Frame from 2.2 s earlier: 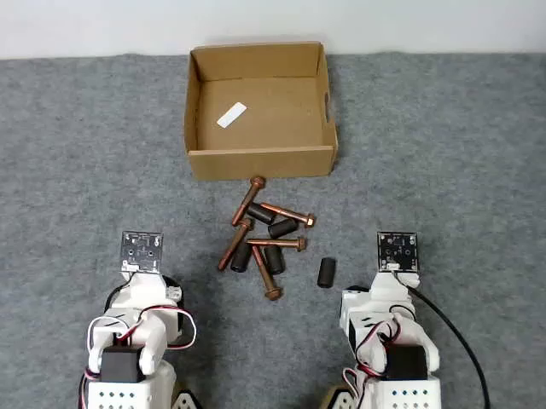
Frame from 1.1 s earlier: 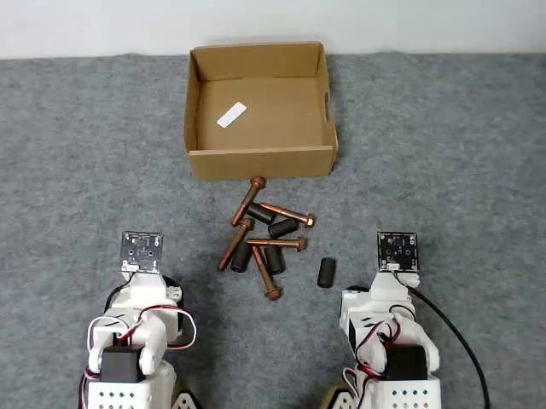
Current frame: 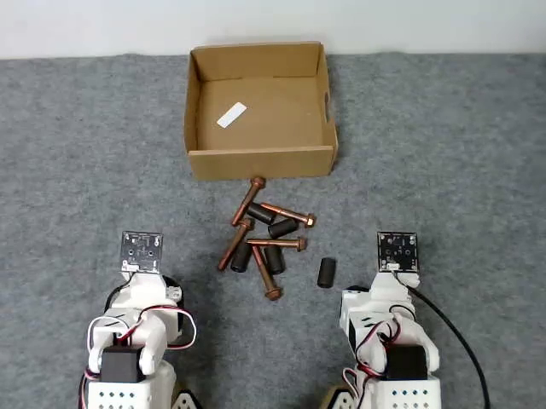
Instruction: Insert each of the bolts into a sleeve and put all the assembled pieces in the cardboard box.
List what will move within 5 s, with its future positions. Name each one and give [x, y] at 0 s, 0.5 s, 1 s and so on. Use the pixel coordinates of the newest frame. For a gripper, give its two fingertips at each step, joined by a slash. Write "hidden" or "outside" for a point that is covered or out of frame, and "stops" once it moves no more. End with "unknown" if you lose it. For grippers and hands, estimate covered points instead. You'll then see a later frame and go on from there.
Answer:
right gripper: [356, 290]/[363, 290] [356, 283]/[363, 283] [358, 242]/[366, 241] [346, 275]/[359, 272] [334, 282]/[352, 277] [321, 281]/[344, 275] [311, 279]/[337, 272] [315, 275]/[337, 269] [319, 270]/[338, 266] [338, 265]/[356, 262] [365, 260]/[383, 259]

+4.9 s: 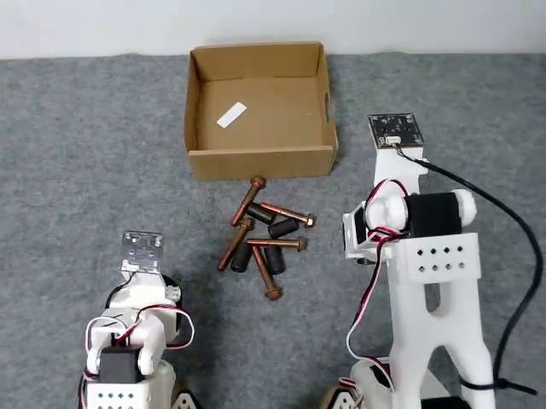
copper bolt: [248, 200] [248, 200] [248, 200] [248, 200] [248, 200] [248, 201] [247, 201] hidden hidden [224, 210] [211, 219]
black sleeve: hidden hidden hidden hidden hidden hidden hidden hidden hidden [389, 273] [373, 270]
left gripper: [161, 279]/[168, 281] [148, 260]/[155, 262] [185, 232]/[193, 234] [214, 199]/[228, 204] [231, 193]/[250, 201] [237, 195]/[253, 202] [241, 197]/[252, 203] [243, 189]/[253, 194] [237, 188]/[248, 193] [220, 203]/[232, 208] [202, 216]/[216, 221]
right gripper: [362, 260]/[381, 259] [376, 259]/[395, 259] [378, 264]/[397, 264] [381, 280]/[400, 280] [381, 284]/[400, 284] [381, 284]/[400, 285] [381, 284]/[400, 285] [381, 284]/[400, 285] [380, 282]/[400, 282] [377, 276]/[399, 276] [361, 273]/[384, 272]

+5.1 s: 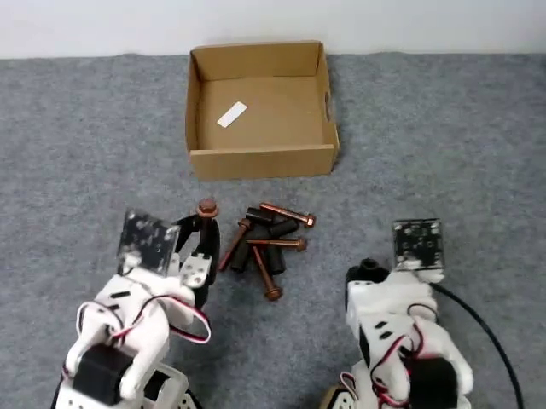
copper bolt: [207, 222] [209, 223] [240, 235] [245, 237] [247, 245] [256, 265] [263, 276] [269, 276] [302, 256] [325, 228] [310, 173]
black sleeve: [369, 269] [296, 273] [263, 279] [262, 280] [262, 280] [262, 281] [263, 283] [269, 280] [301, 260] [327, 245] hidden
left gripper: [199, 219]/[212, 223] [200, 222]/[214, 227] [232, 233]/[247, 239] [237, 236]/[251, 242] [239, 245]/[254, 251] [247, 264]/[263, 271] [250, 269]/[270, 283] [235, 262]/[259, 282] [185, 252]/[200, 263] [146, 245]/[154, 248] [150, 251]/[158, 253]
right gripper: [357, 272]/[380, 271] [287, 279]/[306, 268] [254, 286]/[272, 274] [254, 287]/[272, 275] [254, 287]/[272, 275] [255, 288]/[273, 275] [255, 288]/[274, 275] [261, 284]/[280, 272] [290, 261]/[313, 254] [311, 231]/[336, 228] [299, 176]/[320, 173]

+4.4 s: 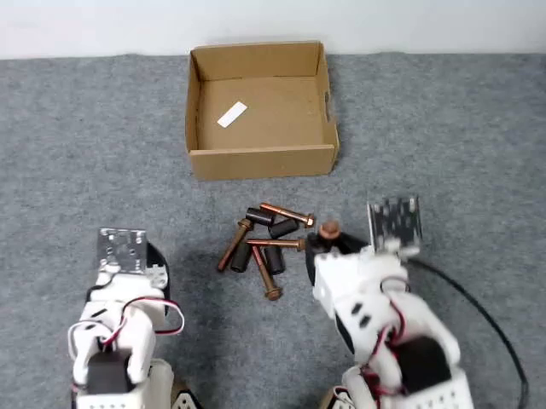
copper bolt: [328, 239] [313, 184] [298, 129] [290, 116] hidden hidden hidden hidden [297, 133] stops
black sleeve: [327, 245] hidden hidden hidden hidden hidden hidden hidden [297, 139] stops
left gripper: [145, 244]/[153, 247] [149, 249]/[157, 252] [154, 255]/[161, 257] [155, 257]/[163, 259] [155, 257]/[163, 259] [153, 257]/[160, 259] stops
right gripper: [314, 242]/[339, 239] [301, 187]/[323, 184] [288, 131]/[308, 128] [282, 126]/[302, 122] [283, 136]/[306, 131] [279, 150]/[303, 144] [279, 191]/[302, 183] [274, 230]/[297, 221] [264, 261]/[287, 251] [265, 264]/[286, 255] [272, 258]/[290, 251]

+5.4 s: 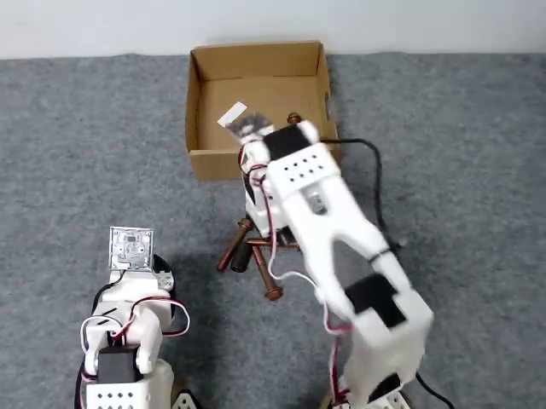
copper bolt: [235, 244] [235, 244] [235, 244] [235, 244] [235, 244] [235, 244] [235, 244] [233, 244] [225, 244] [205, 233] [198, 232]
black sleeve: [288, 233] hidden hidden hidden [389, 261] [389, 261] [389, 261] [389, 261] [390, 261] [387, 263] [358, 260]
left gripper: [150, 256]/[158, 258] [158, 251]/[167, 253] [166, 245]/[176, 248] [190, 239]/[202, 244] [216, 233]/[233, 239] [224, 234]/[241, 241] [227, 236]/[244, 244] [228, 239]/[244, 247] [223, 238]/[232, 245] [204, 222]/[215, 228] [193, 225]/[206, 230]
right gripper: [281, 239]/[298, 231] [317, 255]/[335, 250] [354, 271]/[373, 269] [367, 269]/[388, 269] [375, 263]/[397, 264] [377, 262]/[398, 263] [377, 262]/[398, 263] [377, 262]/[398, 263] [378, 262]/[399, 264] [375, 264]/[397, 265] [346, 262]/[368, 261]

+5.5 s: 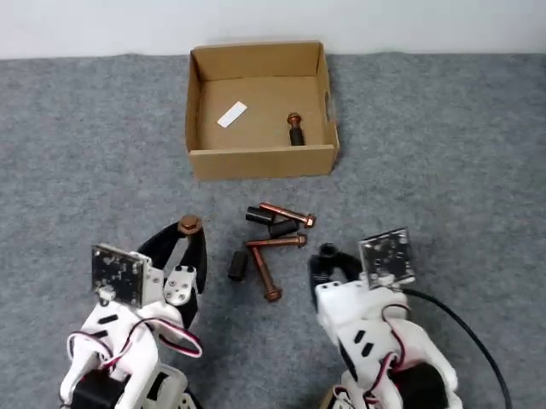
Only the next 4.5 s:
copper bolt: [191, 231] [228, 231] [236, 234] [248, 242] [251, 243] [257, 251] [264, 270] [273, 264] [298, 245] [323, 205]
black sleeve: [328, 256] [282, 276] [273, 280] [269, 280] [269, 281] [268, 281] [267, 281] [276, 274] [299, 255] [323, 213]
left gripper: [182, 228]/[197, 232] [220, 226]/[237, 232] [229, 229]/[245, 235] [241, 238]/[256, 245] [243, 239]/[259, 247] [247, 247]/[263, 255] [252, 264]/[272, 277] [233, 253]/[256, 267] [196, 231]/[208, 236] [167, 239]/[174, 240]
right gripper: [317, 261]/[339, 256] [273, 282]/[292, 271] [265, 288]/[283, 275] [262, 288]/[279, 275] [261, 289]/[278, 275] [260, 289]/[277, 275] [260, 289]/[277, 275] [269, 280]/[287, 268] [291, 259]/[310, 249] [312, 212]/[334, 209]

